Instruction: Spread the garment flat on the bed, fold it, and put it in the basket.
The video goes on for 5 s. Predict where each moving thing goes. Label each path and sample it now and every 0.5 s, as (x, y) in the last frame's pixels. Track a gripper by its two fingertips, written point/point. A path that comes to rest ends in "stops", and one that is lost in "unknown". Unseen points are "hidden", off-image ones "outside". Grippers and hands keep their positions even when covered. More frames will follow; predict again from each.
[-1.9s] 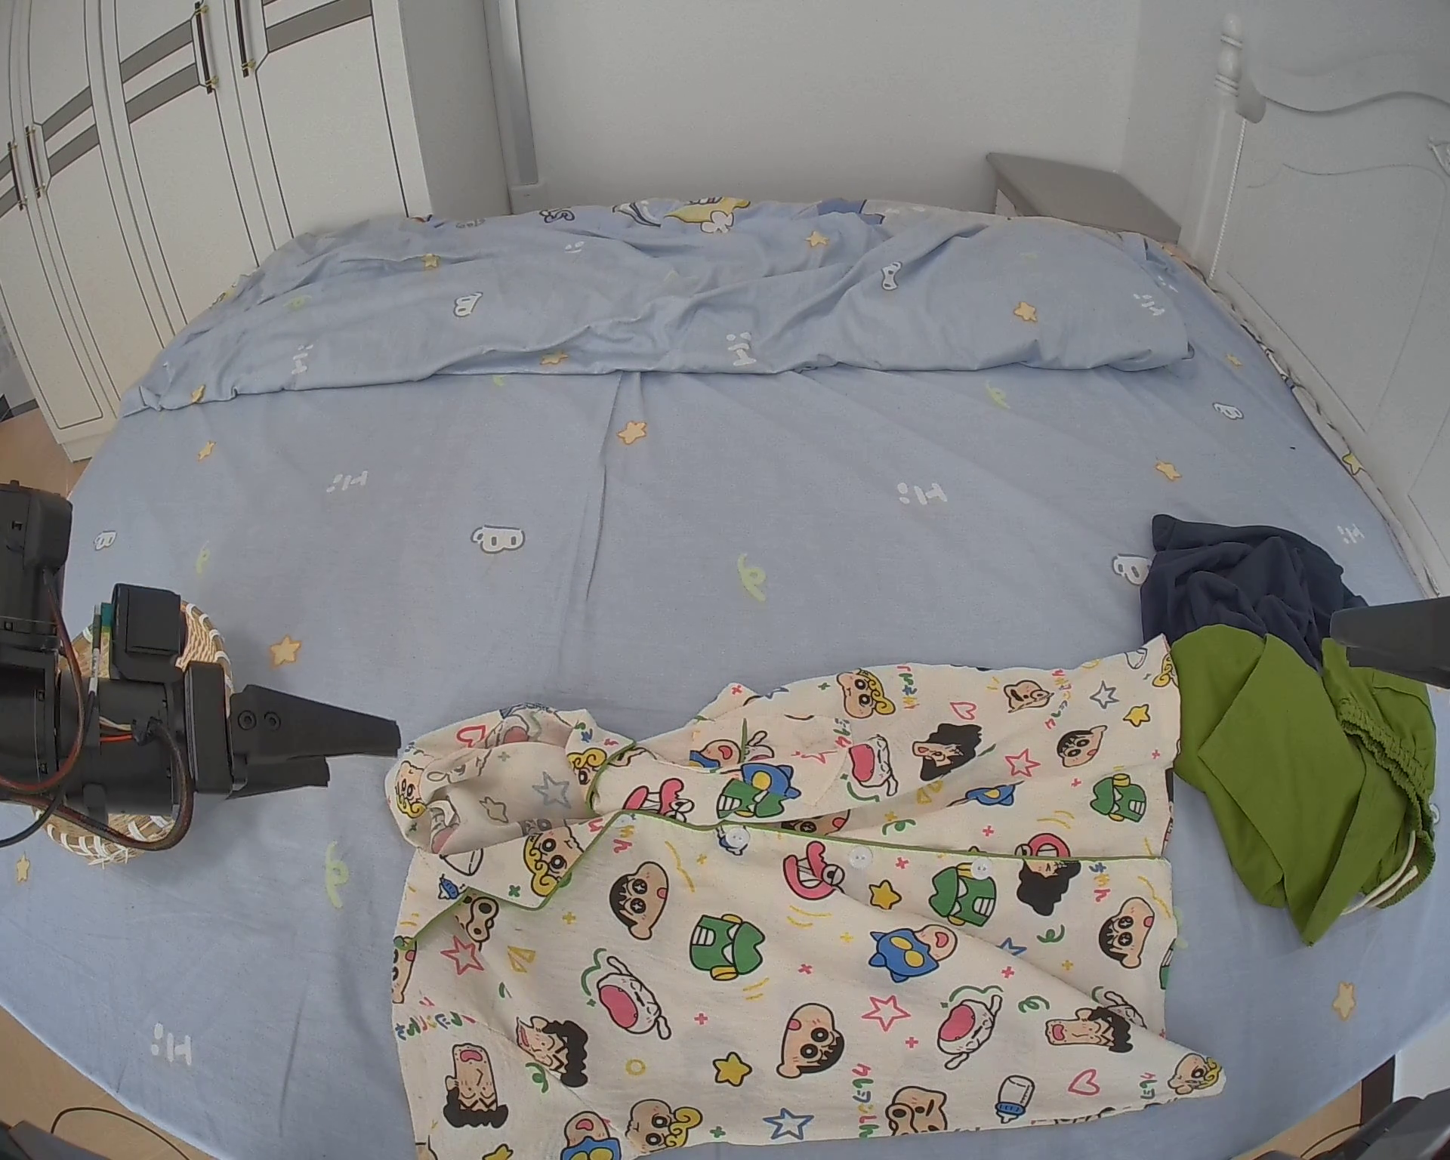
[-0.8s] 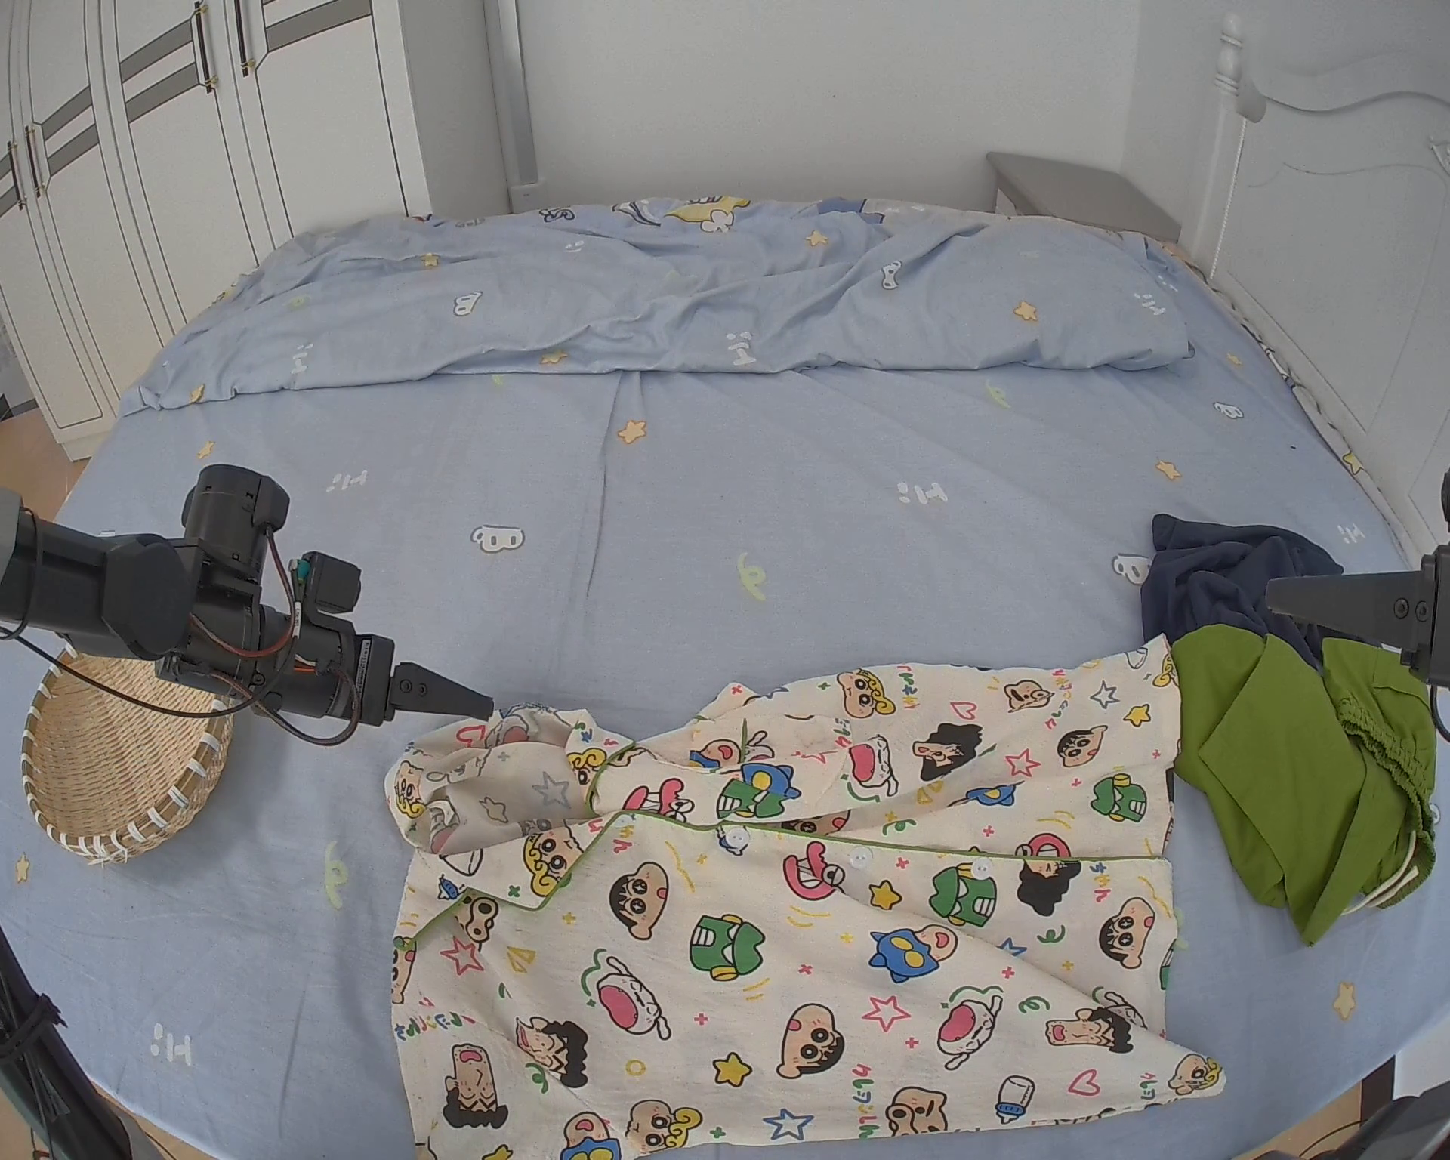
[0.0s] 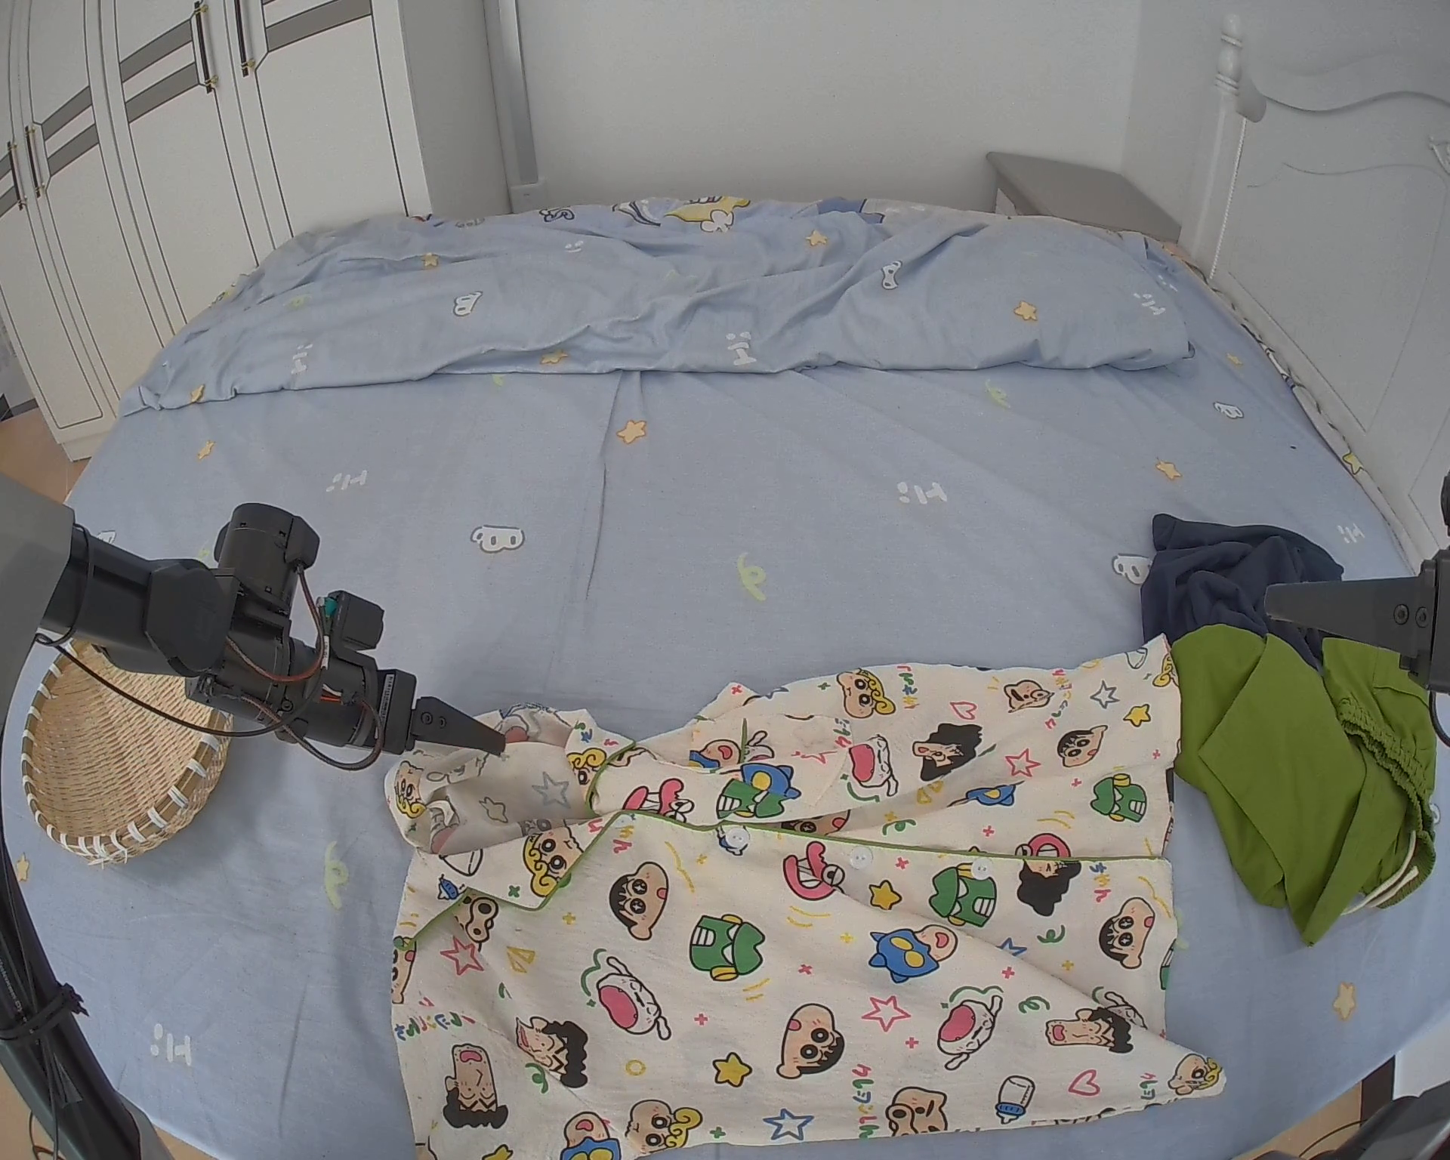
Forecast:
cream cartoon-print pajama shirt: (797, 911) (797, 911) (797, 911) (799, 911) (797, 918) (797, 937) (798, 949) stops
robot's left gripper: (427, 730)/(495, 737) (461, 739)/(530, 743) (464, 735)/(534, 730) (494, 728)/(498, 728) (457, 740)/(461, 739) (411, 916)/(415, 918) (401, 1024)/(405, 1027) (373, 1066)/(438, 1137) (426, 903)/(490, 939) (623, 868)/(707, 872) (664, 963)/(753, 977)
robot's right gripper: (1267, 602)/(1287, 606) (1267, 601)/(1287, 606) (1268, 599)/(1289, 604) (1268, 599)/(1288, 604) (1275, 591)/(1294, 597) (1287, 583)/(1304, 590) stops

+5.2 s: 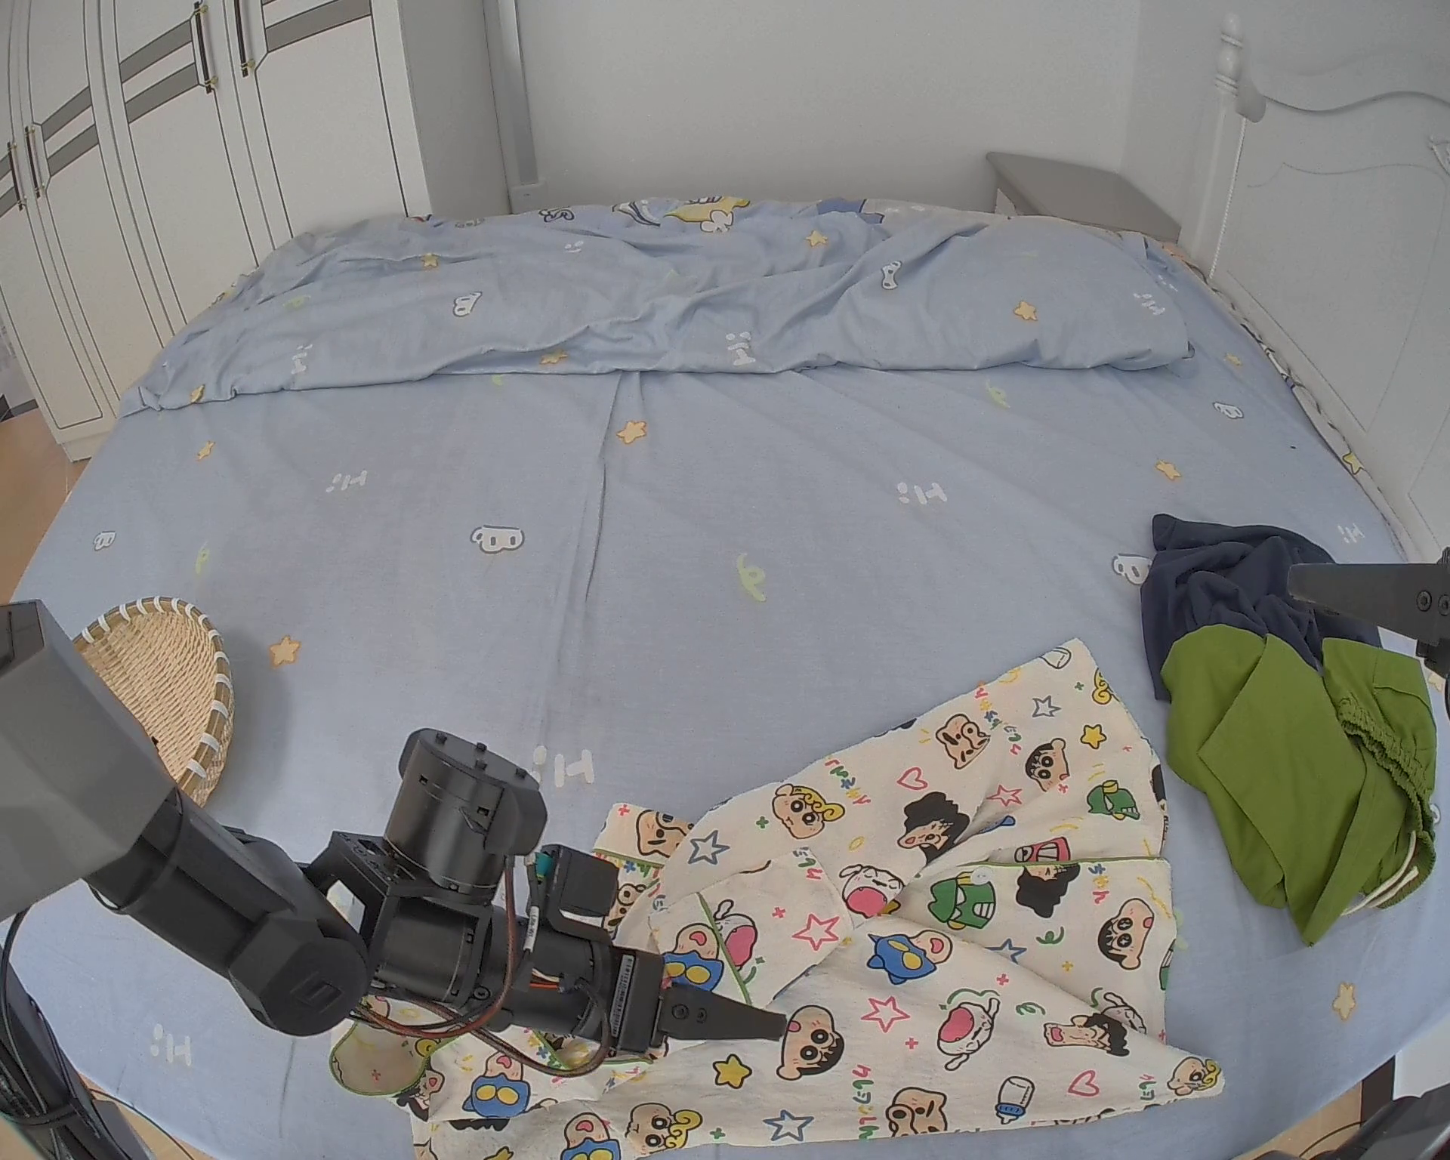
robot's left gripper: (680, 997)/(774, 1019) (706, 1049)/(802, 1080) (642, 911)/(737, 930) (621, 868)/(717, 875) (655, 938)/(755, 957) (707, 1021)/(811, 1068) (699, 988)/(805, 1034) (554, 764)/(649, 781) (590, 811)/(652, 822) (606, 830)/(668, 836) (601, 830)/(669, 839)

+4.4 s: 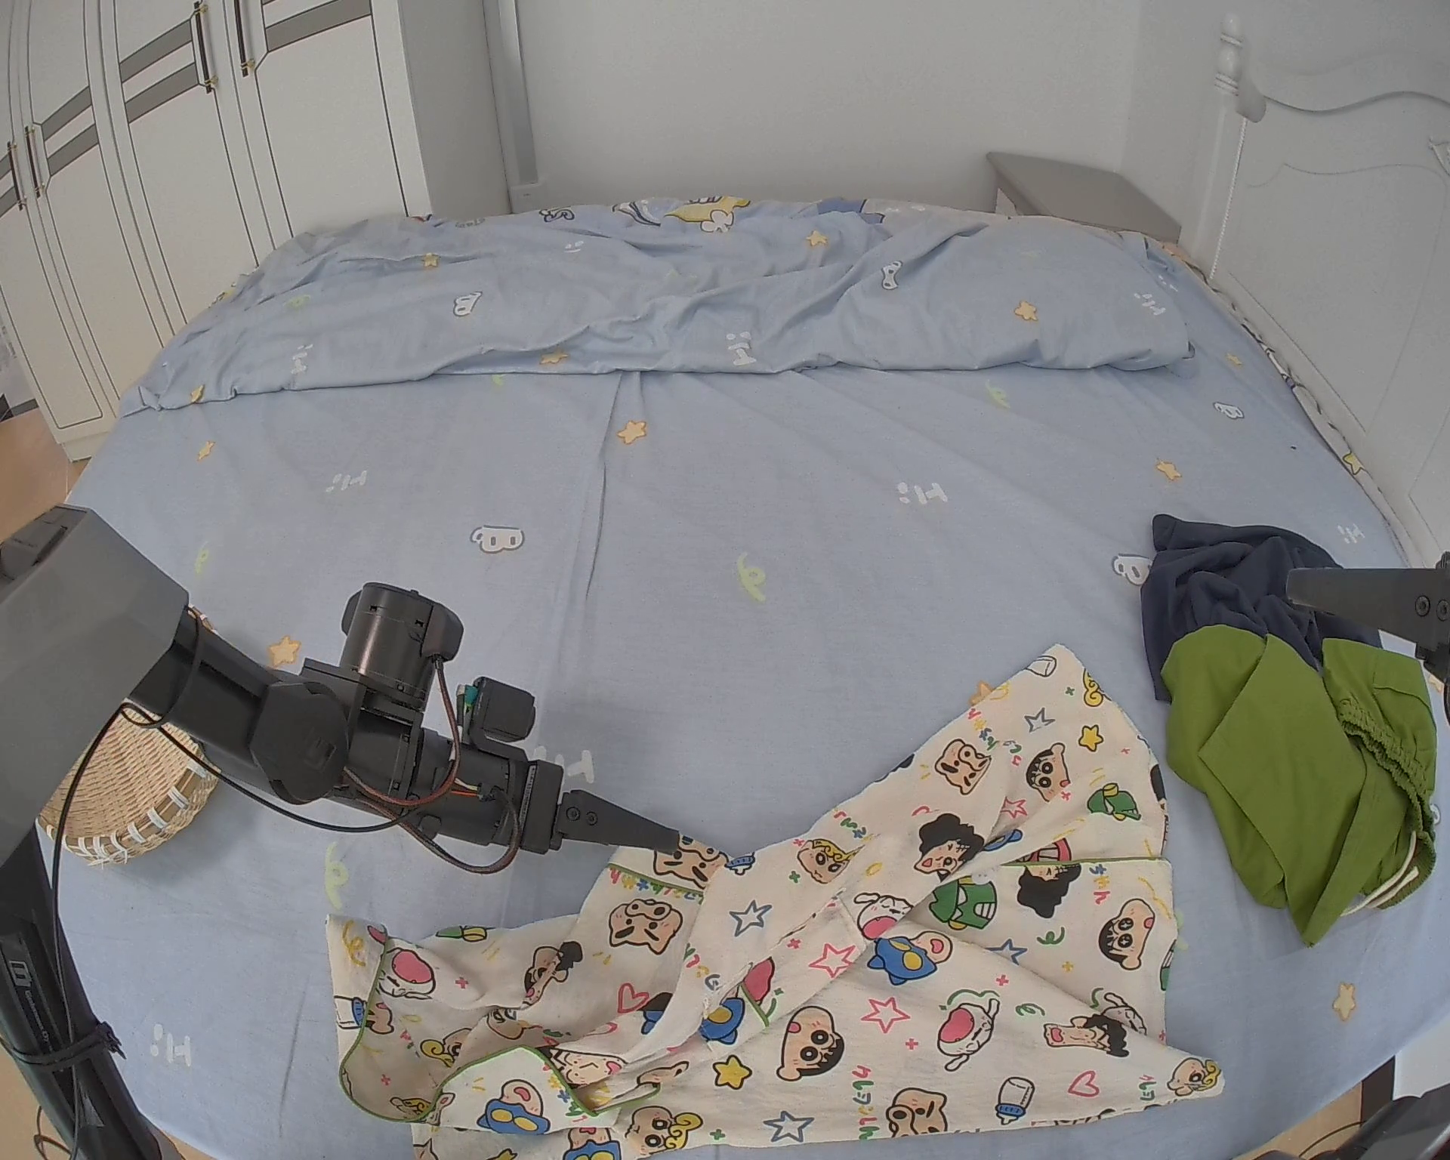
cream cartoon-print pajama shirt: (809, 972) (809, 972) (809, 972) (801, 960) (789, 936) (778, 911) (776, 904) stops
robot's left gripper: (604, 827)/(666, 833) (599, 829)/(667, 838) (619, 843)/(655, 848) (634, 827)/(638, 827) (579, 644)/(583, 643) (516, 565)/(519, 563) (525, 572)/(528, 569) (531, 580)/(534, 578) (530, 579)/(534, 577) (530, 579)/(534, 577) (537, 567)/(540, 564)
robot's right gripper: (1289, 586)/(1306, 589) (1288, 586)/(1306, 589) (1289, 586)/(1306, 589) (1288, 585)/(1306, 589) (1257, 492)/(1285, 506) (1155, 447)/(1204, 462) (1099, 562)/(1150, 575) (1039, 618)/(1092, 626) (1010, 642)/(1063, 647) (1039, 648)/(1043, 648) (1051, 621)/(1054, 622)

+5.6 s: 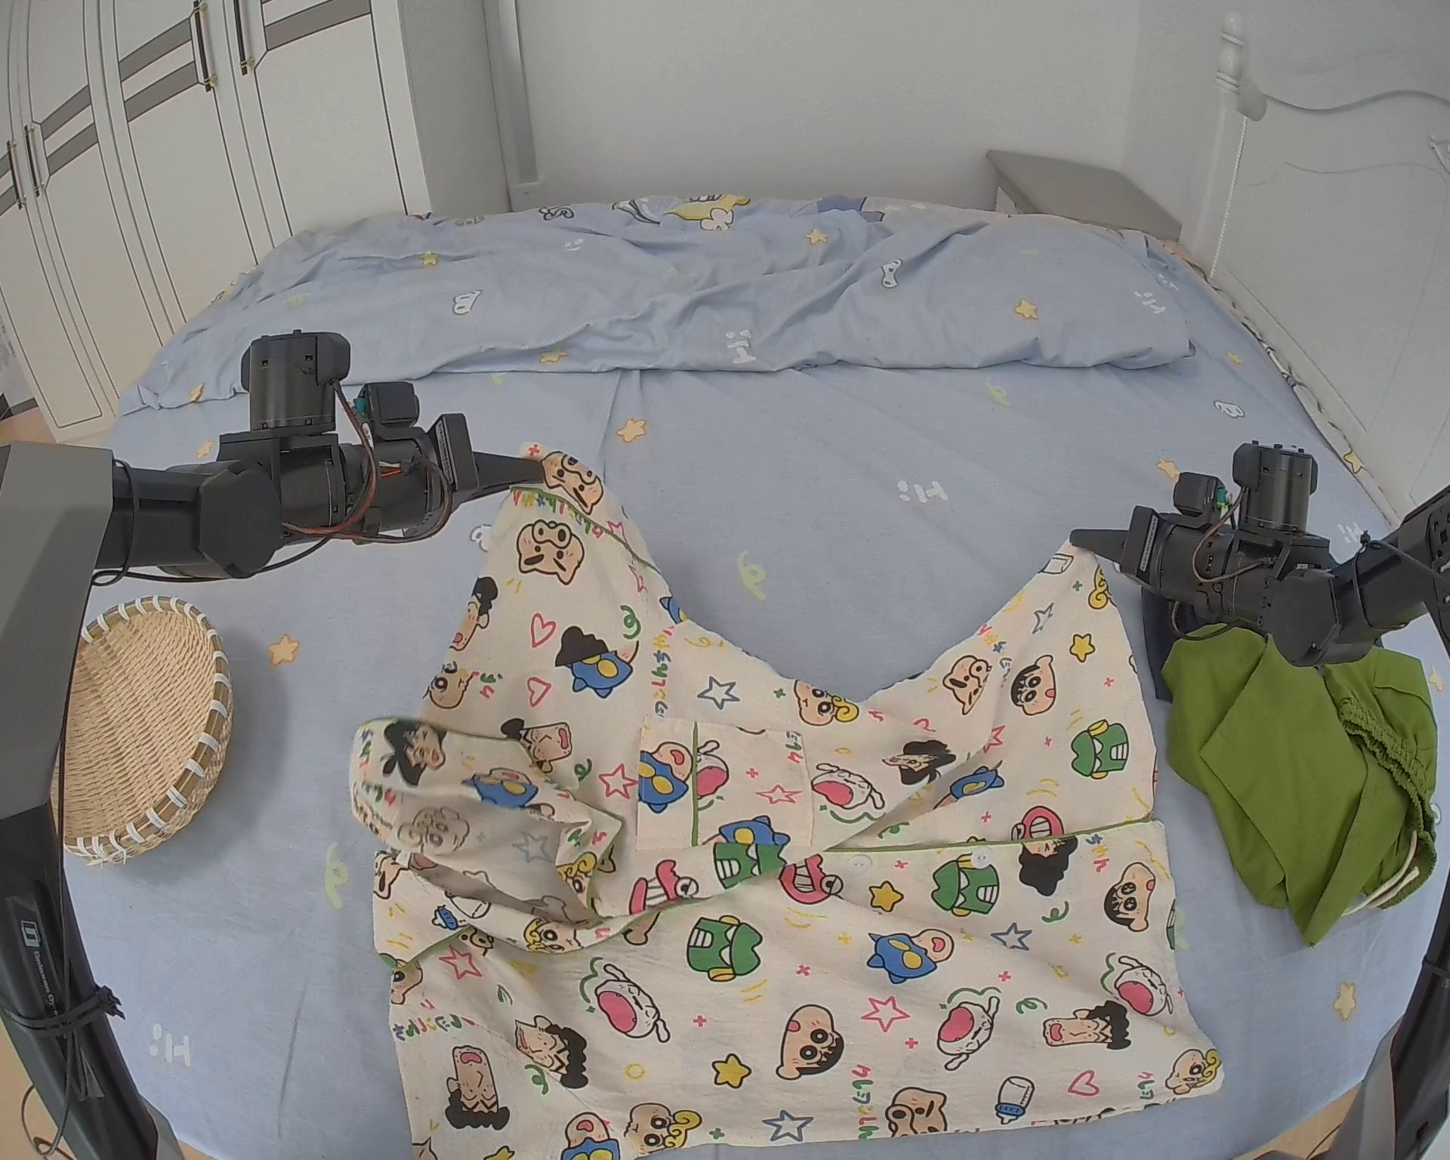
robot's left gripper: (527, 470)/(531, 467) (516, 447)/(519, 444) (511, 442)/(514, 440) (515, 475)/(518, 472) (507, 498)/(533, 477) (464, 500)/(523, 450) (478, 492)/(537, 439) (560, 446)/(625, 383) (594, 635)/(678, 584) (589, 532)/(665, 474) (563, 364)/(628, 324)
robot's right gripper: (1068, 539)/(1071, 540) (1085, 540)/(1088, 541) (1106, 529)/(1108, 531) (1109, 529)/(1112, 531) (1102, 530)/(1110, 535) (1089, 503)/(1134, 540) (1099, 480)/(1144, 518) (1104, 471)/(1149, 508) (1112, 460)/(1157, 497) stops

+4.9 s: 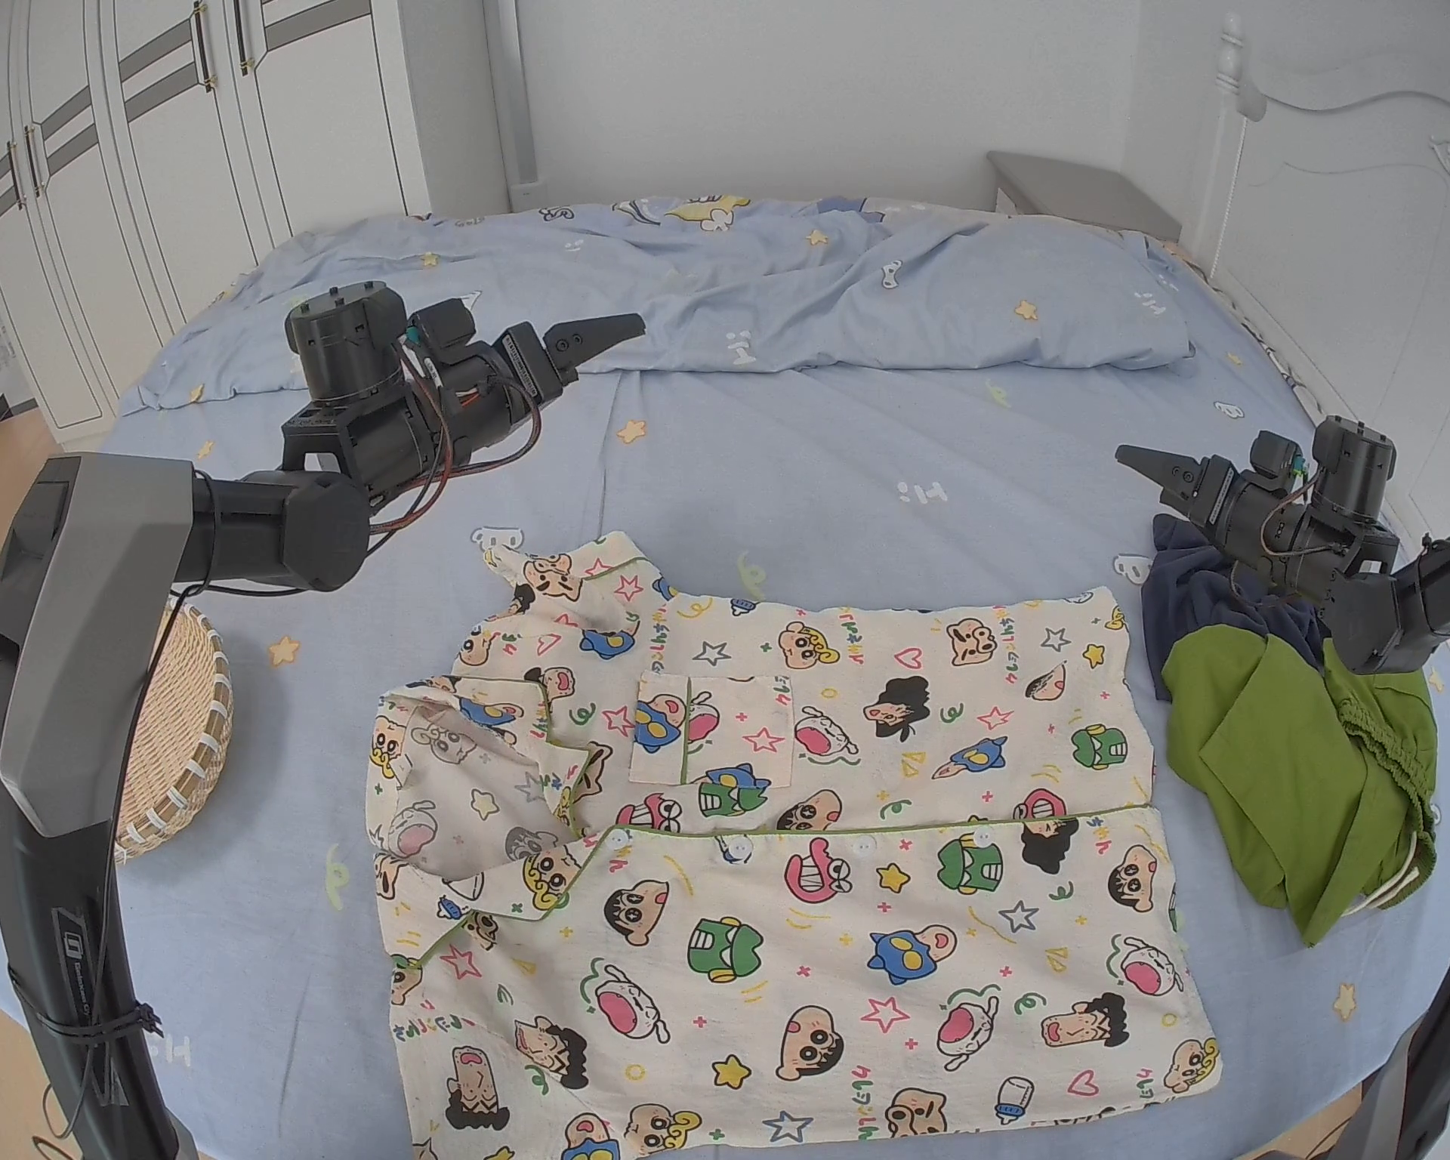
robot's left gripper: (567, 369)/(630, 323) (571, 462)/(649, 420) (594, 536)/(672, 499) (604, 551)/(680, 517) (633, 588)/(710, 558) (621, 606)/(700, 576) (623, 611)/(640, 604) (638, 607)/(644, 604) (661, 530)/(666, 528) (654, 468)/(660, 466) (642, 485)/(681, 470)

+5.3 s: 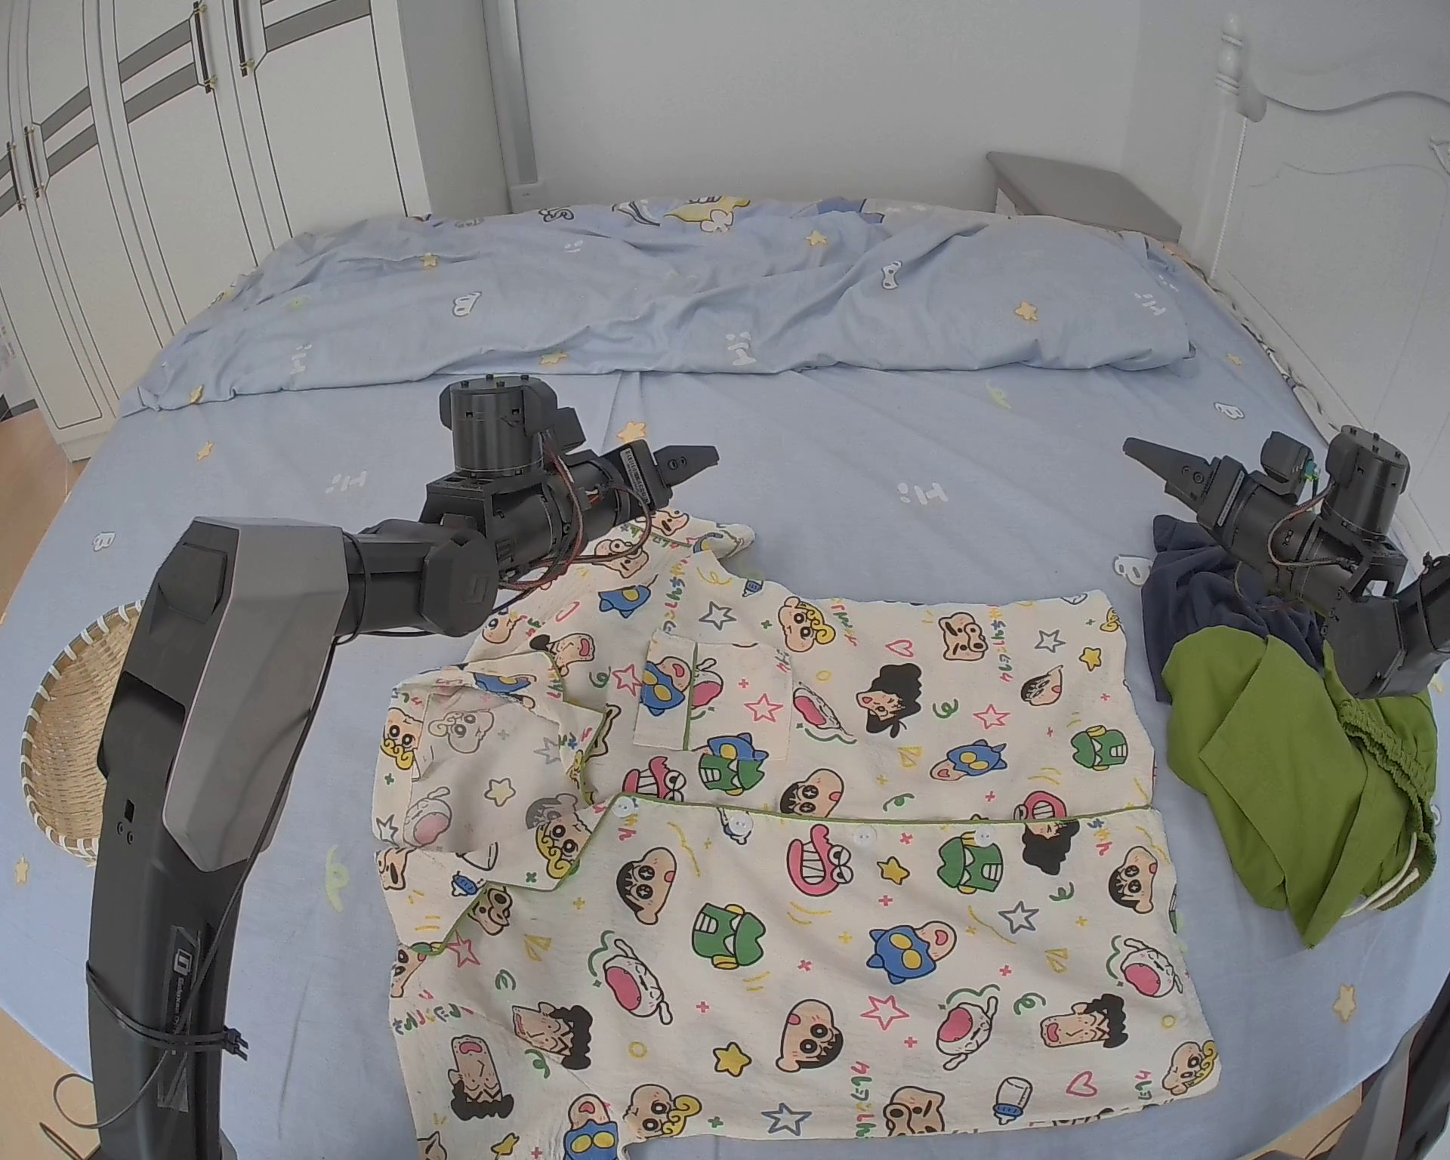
robot's left gripper: (622, 487)/(704, 454) (571, 482)/(634, 422) (506, 473)/(557, 411) (567, 569)/(626, 522) (561, 601)/(625, 556) (522, 433)/(578, 395) (541, 450)/(599, 419) (555, 492)/(616, 466) (560, 529)/(621, 505) (587, 532)/(599, 527) (574, 536)/(578, 534)
robot's right gripper: (1122, 449)/(1162, 484) (1114, 467)/(1155, 504) (1132, 432)/(1172, 471) (1135, 415)/(1172, 449) (1139, 409)/(1176, 441) (1145, 402)/(1180, 434) (1152, 393)/(1187, 425) stops

